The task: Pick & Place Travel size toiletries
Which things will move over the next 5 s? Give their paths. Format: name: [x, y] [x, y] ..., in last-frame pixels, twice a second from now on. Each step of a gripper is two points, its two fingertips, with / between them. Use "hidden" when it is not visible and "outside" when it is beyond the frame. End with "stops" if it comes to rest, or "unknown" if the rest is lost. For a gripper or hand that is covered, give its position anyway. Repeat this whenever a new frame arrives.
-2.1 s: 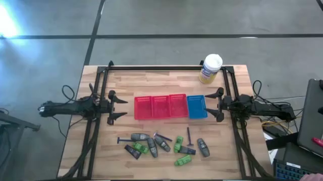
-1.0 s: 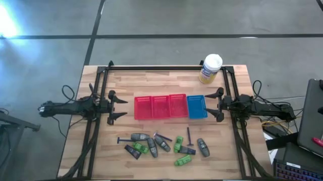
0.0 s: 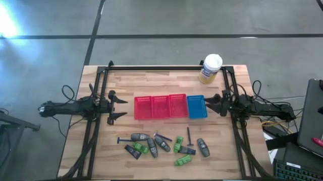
gray bottle: [203, 147] [203, 147] [203, 147] [203, 147] [203, 147] [203, 147] [204, 147] [204, 147] [203, 135] [199, 109] [196, 103]
robot's right gripper: [205, 104]/[203, 100] [206, 99]/[204, 99] [209, 96]/[204, 98] [198, 117]/[199, 119] [208, 141]/[217, 138] [201, 150]/[211, 146] [199, 152]/[209, 147] [202, 153]/[210, 148] [200, 143]/[206, 140] [193, 107]/[199, 106] [191, 106]/[197, 104]

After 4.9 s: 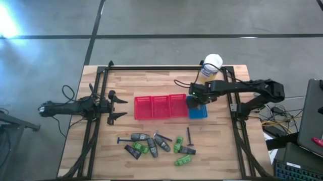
robot's left gripper: [128, 103]/[128, 113] [128, 103]/[128, 113] [128, 103]/[128, 113] [128, 103]/[128, 113] [125, 97]/[122, 101] [125, 93]/[122, 95] [124, 90]/[123, 87] [131, 104]/[134, 106] [135, 121]/[136, 128] [136, 130]/[134, 139] [138, 131]/[137, 140]
robot's right gripper: [192, 105]/[198, 104] [190, 106]/[198, 103] [187, 118]/[194, 113] [187, 117]/[193, 114] [186, 117]/[192, 114] [186, 116]/[191, 113] [185, 114]/[191, 109] [185, 114]/[191, 108] [186, 115]/[192, 108] [188, 116]/[194, 110] [188, 117]/[194, 111]

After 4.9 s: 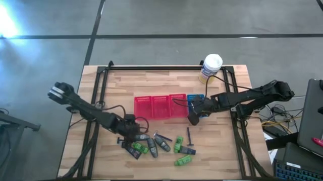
gray bottle: [140, 137] [140, 137] [140, 136] [140, 134] [138, 118] [145, 102] [161, 99] [165, 99] [168, 98] [173, 98] [183, 101]
robot's left gripper: [137, 130]/[136, 139] [139, 133]/[138, 142] [139, 133]/[138, 141] [137, 133]/[137, 140] [136, 115]/[137, 122] [144, 98]/[145, 105] [160, 94]/[160, 101] [166, 93]/[166, 100] [170, 93]/[171, 101] stops
robot's right gripper: [188, 117]/[194, 111] [188, 117]/[194, 111] [188, 117]/[194, 111] [187, 119]/[192, 113] [182, 115]/[186, 110] [173, 104]/[177, 101] [172, 102]/[177, 99] [172, 100]/[177, 98] stops

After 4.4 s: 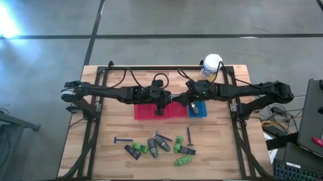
gray bottle: [171, 98] [181, 100] [191, 103] [201, 106] stops
robot's left gripper: [170, 93]/[171, 101] [170, 94]/[171, 101] [167, 94]/[167, 104] [158, 94]/[159, 103] [158, 93]/[159, 103] [156, 95]/[157, 105] [158, 97]/[157, 106] [151, 112]/[148, 121] [147, 137]/[141, 143] [153, 138]/[148, 144] [155, 141]/[149, 146]
robot's right gripper: [172, 99]/[176, 98] [173, 99]/[175, 98] [178, 100]/[180, 99] [199, 101]/[202, 101] [200, 104]/[203, 104] [199, 107]/[206, 106] [196, 109]/[205, 109] [195, 115]/[204, 114] [195, 122]/[202, 118] [193, 121]/[201, 117] [193, 121]/[201, 117]

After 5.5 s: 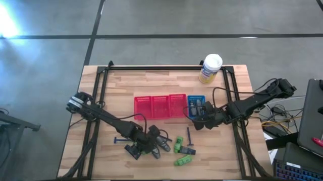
robot's left gripper: [155, 141]/[149, 147] [153, 137]/[148, 144] [149, 138]/[149, 146] [149, 144]/[155, 148] [150, 149]/[158, 152] [152, 149]/[160, 150] [148, 147]/[156, 147] [150, 144]/[158, 145] [150, 140]/[157, 140] stops
robot's right gripper: [193, 121]/[200, 117] [193, 121]/[200, 117] [192, 121]/[200, 117] [194, 124]/[201, 119] [199, 125]/[204, 117] stops

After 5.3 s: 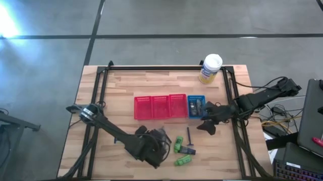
gray bottle: [158, 137] [172, 136] [178, 134] [181, 133] [182, 132] [182, 132] [184, 129] [190, 120] [198, 110] [198, 108] [196, 107]
robot's left gripper: [156, 134]/[161, 139] [171, 131]/[174, 139] [179, 129]/[182, 136] [181, 128]/[184, 136] [181, 129]/[183, 136] [181, 127]/[183, 135] [180, 128]/[183, 137] [165, 129]/[171, 138] [156, 129]/[162, 136] [146, 122]/[150, 129] [142, 120]/[146, 126]
robot's right gripper: [197, 128]/[200, 121] [188, 134]/[191, 129] [183, 135]/[187, 131] [182, 136]/[185, 131] [182, 135]/[184, 132] [181, 134]/[184, 131] [182, 134]/[184, 131] [195, 113]/[199, 111] [202, 106]/[208, 104] [196, 107]/[201, 105] [194, 105]/[200, 104]

